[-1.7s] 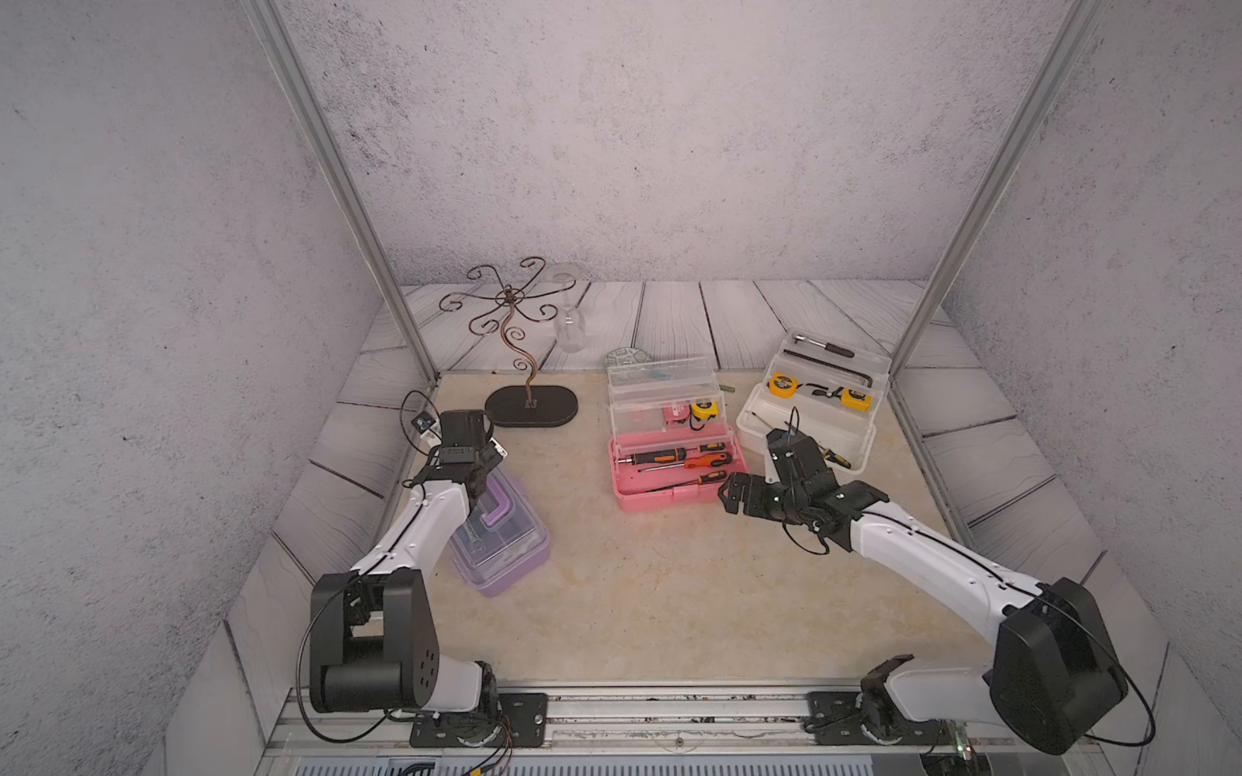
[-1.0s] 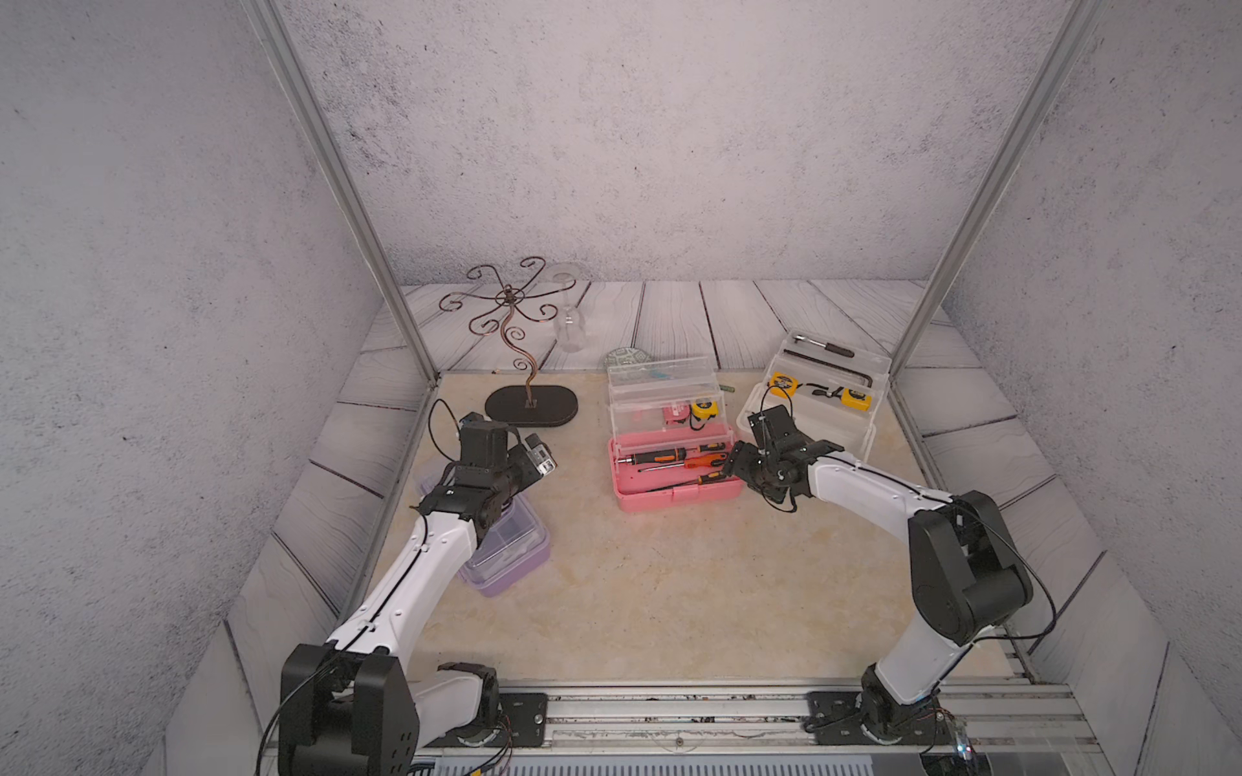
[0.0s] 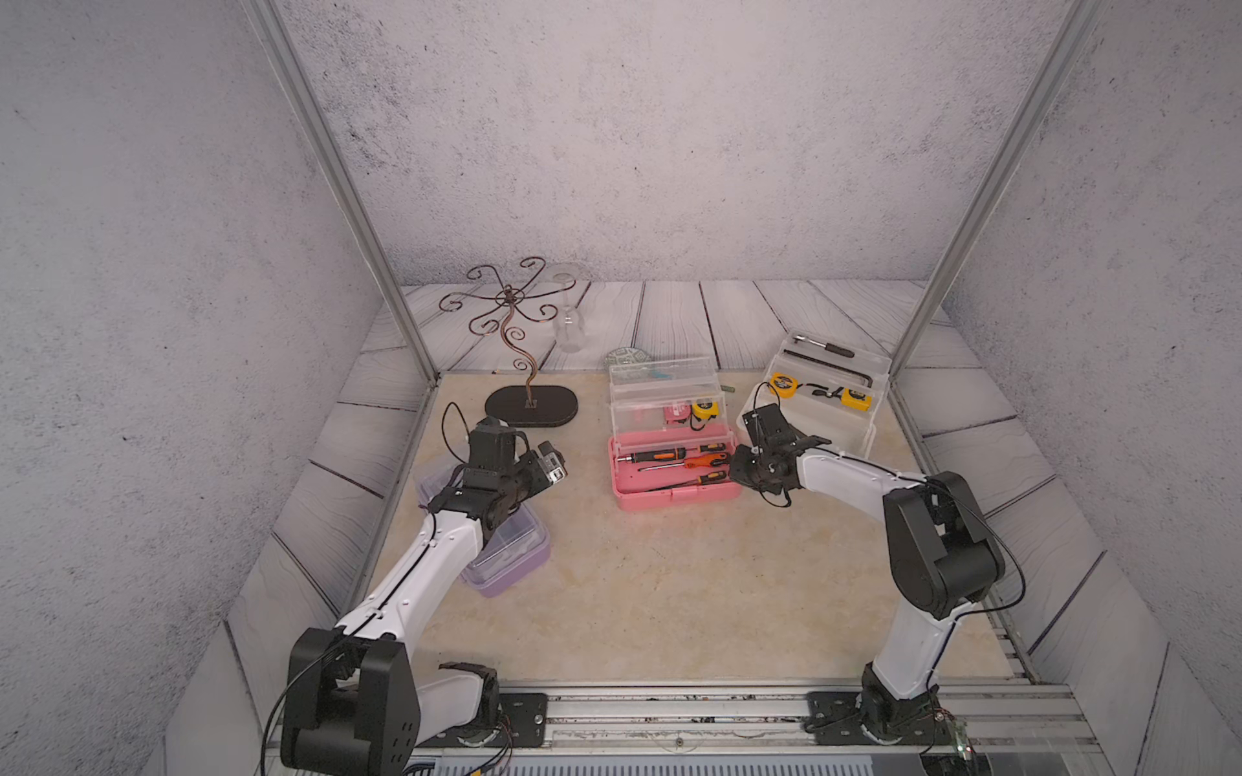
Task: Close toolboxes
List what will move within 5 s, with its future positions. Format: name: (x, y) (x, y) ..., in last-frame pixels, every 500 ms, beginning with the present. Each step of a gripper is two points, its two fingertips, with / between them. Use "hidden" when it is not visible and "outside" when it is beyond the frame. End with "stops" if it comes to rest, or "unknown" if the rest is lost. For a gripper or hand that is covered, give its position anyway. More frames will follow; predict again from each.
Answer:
pink toolbox with clear lid: (671, 438) (671, 473) (672, 488) (673, 488) (672, 489) (663, 510) (682, 531) (710, 536) stops
robot's left gripper: (519, 481)/(560, 457) (519, 477)/(559, 453) (525, 477)/(564, 453) (529, 475)/(568, 451) (533, 475)/(573, 453) (532, 475)/(572, 453) (532, 476)/(572, 454) (564, 499)/(599, 487) (582, 552)/(606, 543) (600, 567)/(619, 559) (608, 567)/(623, 563)
robot's right gripper: (738, 474)/(745, 476) (750, 505)/(756, 505) (752, 511)/(777, 509) (750, 506)/(784, 523) (737, 516)/(756, 533) (743, 524)/(750, 531) (772, 521)/(776, 523) (798, 521)/(802, 523) stops

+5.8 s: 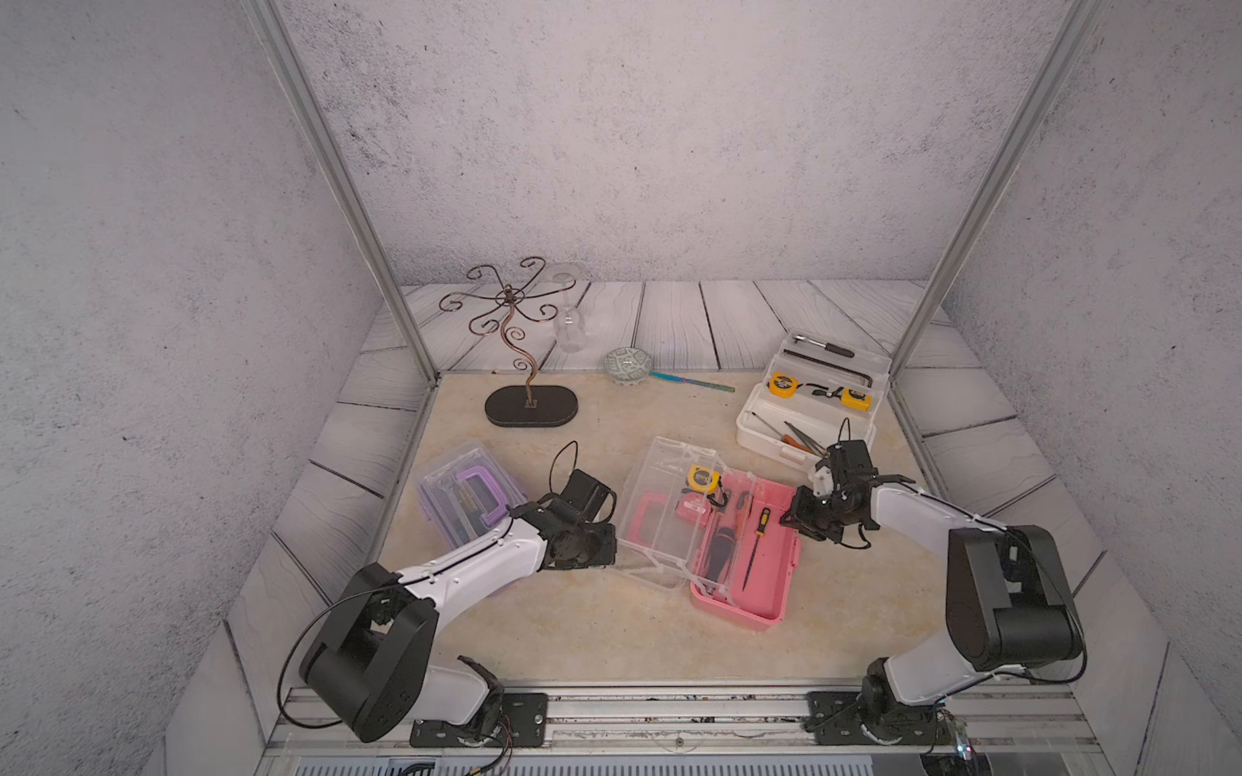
pink toolbox with clear lid: (708, 533) (692, 521) (694, 516) (695, 513) (687, 509) (677, 504) (671, 499) (673, 491) (677, 493) (676, 502) (666, 503)
robot's left gripper: (603, 553)/(606, 552) (583, 527)/(586, 528) (578, 521)/(582, 521) (582, 523)/(585, 523) (576, 507)/(580, 508) (588, 494)/(591, 496) (602, 488)/(605, 490) (648, 490)/(668, 503) (672, 492)/(708, 516) (661, 467)/(712, 489) (607, 465)/(657, 468)
robot's right gripper: (783, 521)/(792, 527) (763, 520)/(767, 522) (760, 513)/(764, 515) (766, 511)/(770, 512) (756, 504)/(762, 506) (744, 507)/(752, 511) (723, 498)/(736, 506) (705, 487)/(718, 495) (703, 496)/(719, 507) (717, 495)/(740, 508) (732, 500)/(760, 510)

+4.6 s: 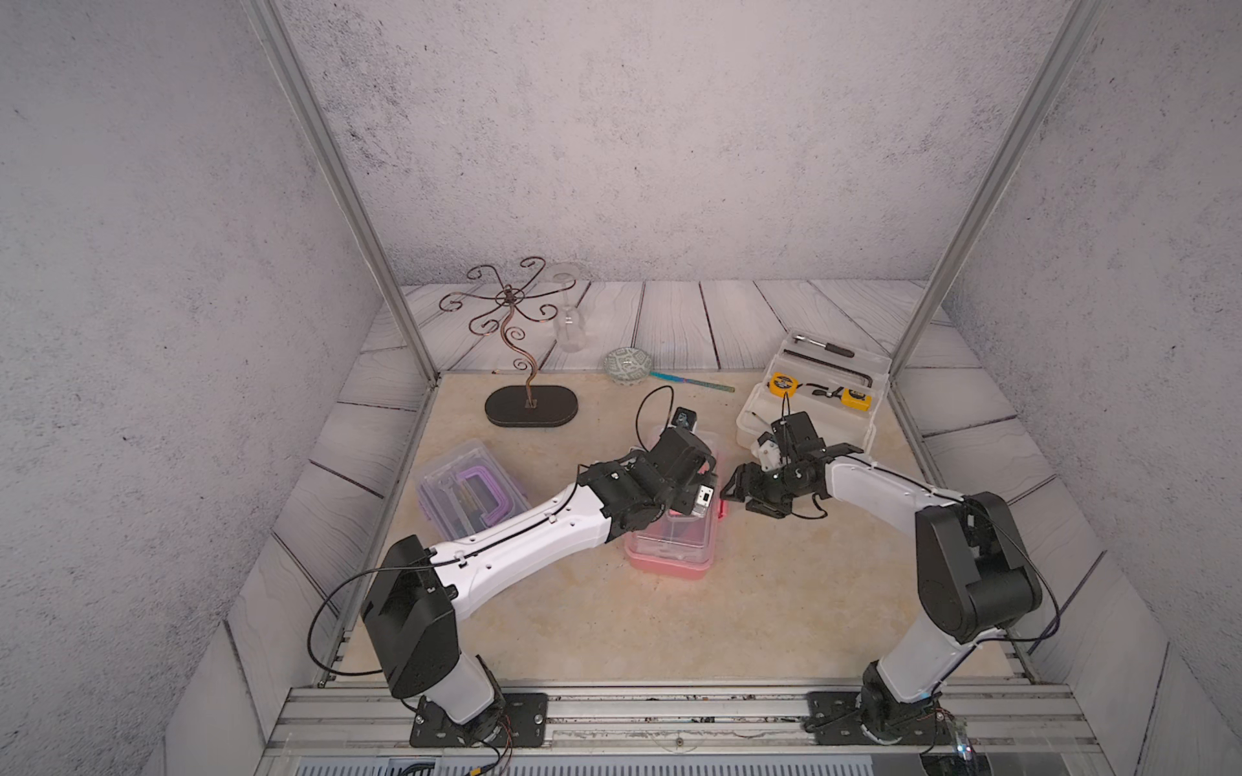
pink toolbox with clear lid: (675, 504) (664, 502) (653, 500) stops
robot's left gripper: (652, 462)/(703, 480) (602, 468)/(651, 468) (583, 465)/(629, 456) (580, 459)/(626, 449) (604, 451)/(647, 443) (609, 444)/(650, 438) (609, 442)/(648, 436) (607, 445)/(644, 437) (613, 460)/(645, 452) stops
robot's right gripper: (723, 495)/(747, 507) (724, 501)/(751, 510) (676, 506)/(698, 511) (674, 514)/(696, 505) (704, 552)/(727, 532) (696, 537)/(716, 513) (690, 526)/(703, 507) (686, 520)/(697, 502) stops

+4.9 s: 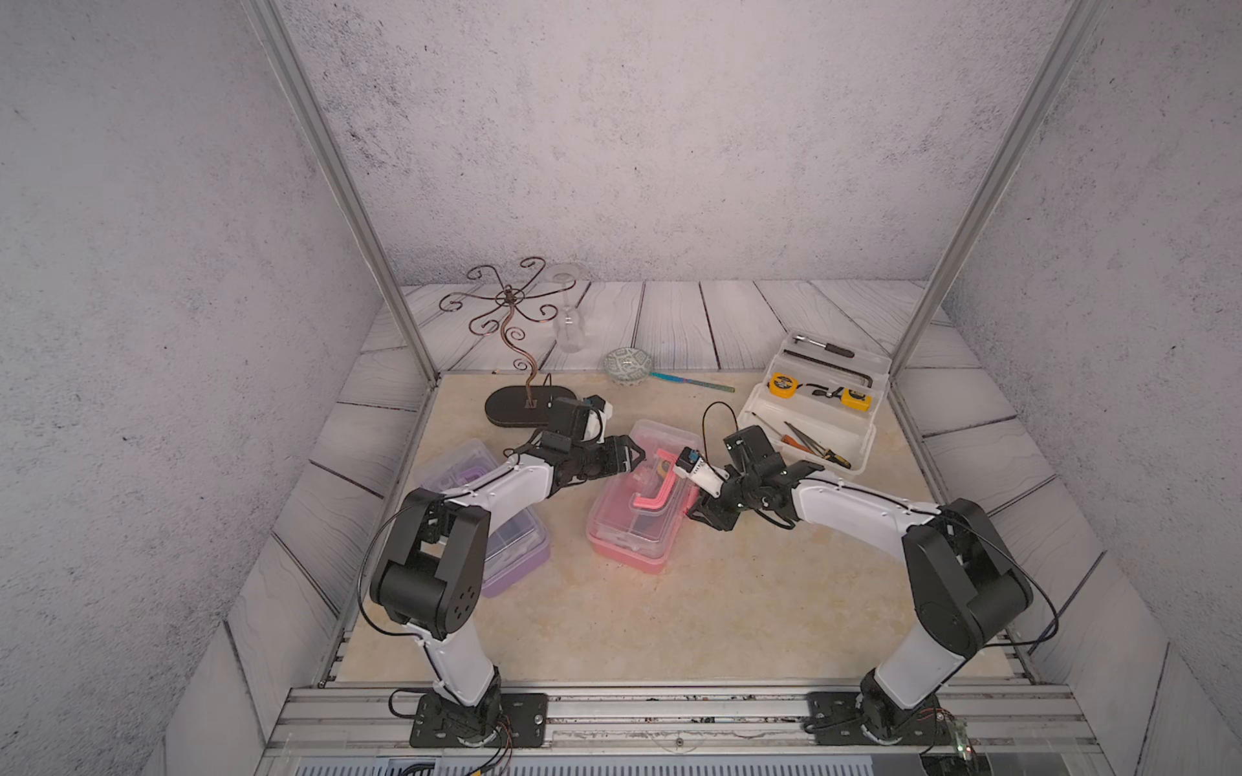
robot's right gripper: (687, 514)/(697, 496) (676, 500)/(686, 481) (676, 502)/(685, 483) (675, 503)/(683, 485) (674, 507)/(691, 479) (676, 520)/(697, 494) (710, 513)/(733, 506) (707, 529)/(725, 527) (688, 509)/(705, 507) (685, 509)/(697, 510) (680, 515)/(689, 516)

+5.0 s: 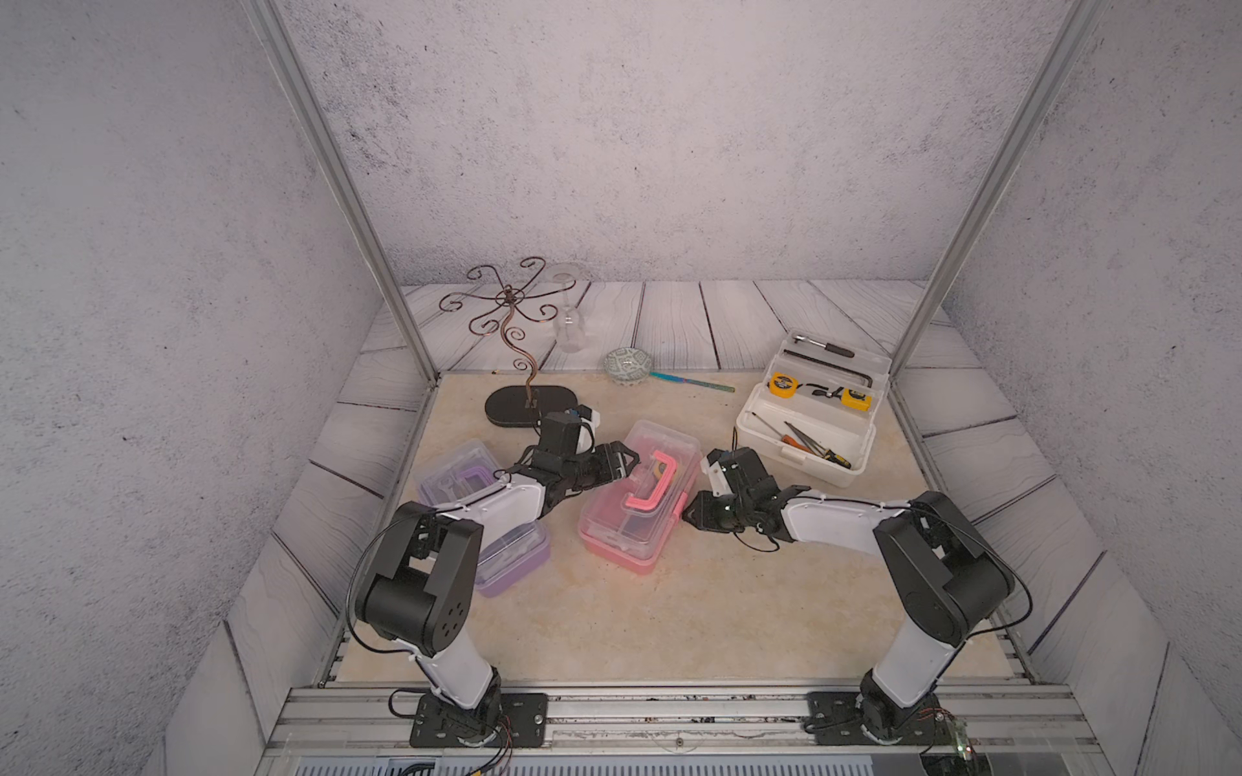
pink toolbox with clear lid: (640, 497) (638, 494) (636, 493) (623, 489) (599, 483) (582, 483) stops
white toolbox with clear lid: (813, 407) (813, 407) (813, 407) (813, 407) (813, 407) (813, 407) (813, 407) (813, 407) (791, 424) (766, 447) (754, 458)
robot's left gripper: (616, 468)/(640, 460) (609, 468)/(638, 457) (558, 420)/(595, 404) (551, 425)/(589, 410) (556, 423)/(592, 408) (557, 423)/(594, 408) (571, 432)/(607, 417) (576, 436)/(611, 421) (579, 437)/(614, 422) (590, 441)/(626, 428) (626, 451)/(663, 443)
robot's right gripper: (680, 515)/(689, 516) (681, 513)/(699, 516) (676, 500)/(707, 505) (644, 479)/(671, 483) (593, 467)/(615, 468) (589, 469)/(616, 465) (687, 436)/(720, 433) (724, 415)/(757, 411) (701, 436)/(725, 433) (671, 509)/(693, 500) (713, 481)/(760, 472)

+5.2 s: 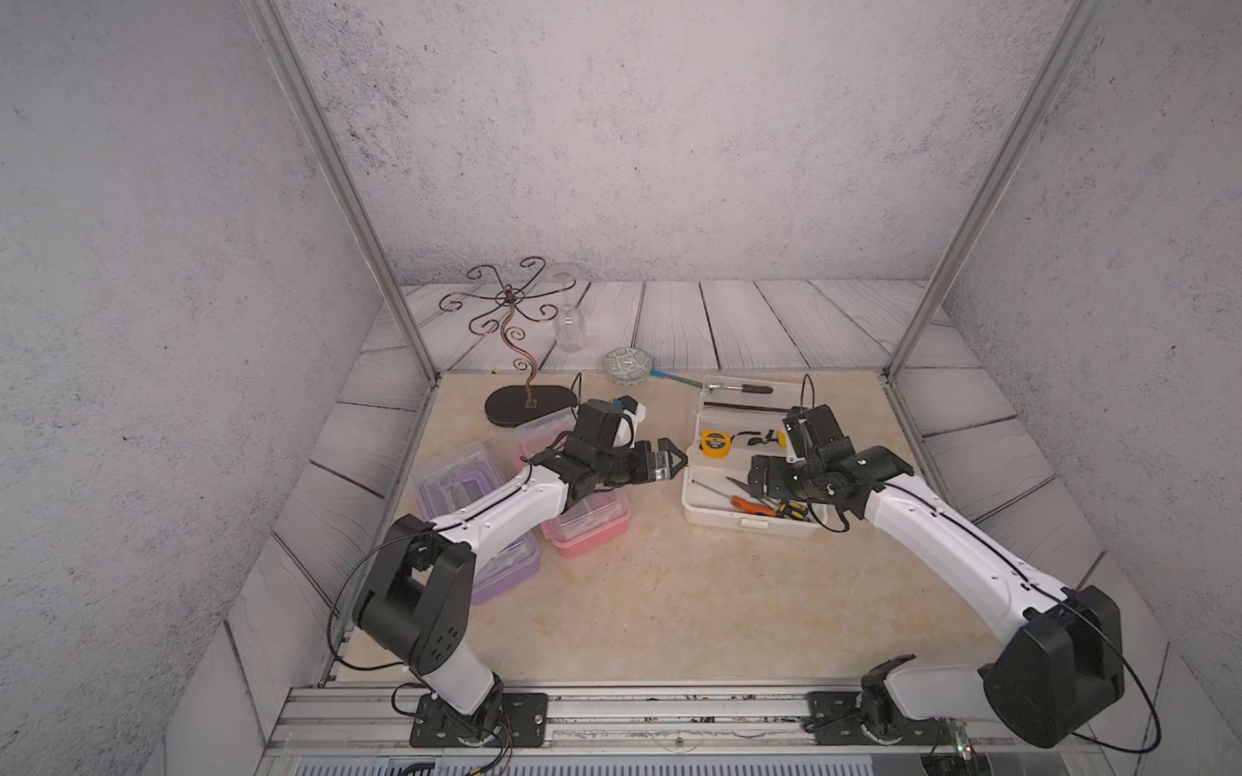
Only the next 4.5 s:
pink toolbox with clear lid: (572, 483) (571, 483) (561, 481) (555, 480) stops
white toolbox with clear lid: (753, 458) (753, 458) (752, 457) (748, 456) (740, 465) (740, 484) stops
purple toolbox with clear lid: (477, 524) (477, 524) (473, 524) (468, 525) (461, 528) stops
robot's left gripper: (648, 466)/(686, 459) (660, 481)/(699, 474) (631, 487)/(670, 479) (629, 488)/(668, 479) (627, 476)/(664, 466) (611, 468)/(640, 459) (625, 476)/(642, 470) (639, 498)/(653, 494) stops
robot's right gripper: (752, 477)/(803, 483) (798, 514)/(837, 541) (790, 504)/(811, 533) (787, 516)/(798, 533) (802, 506)/(807, 512) (830, 503)/(835, 506) stops

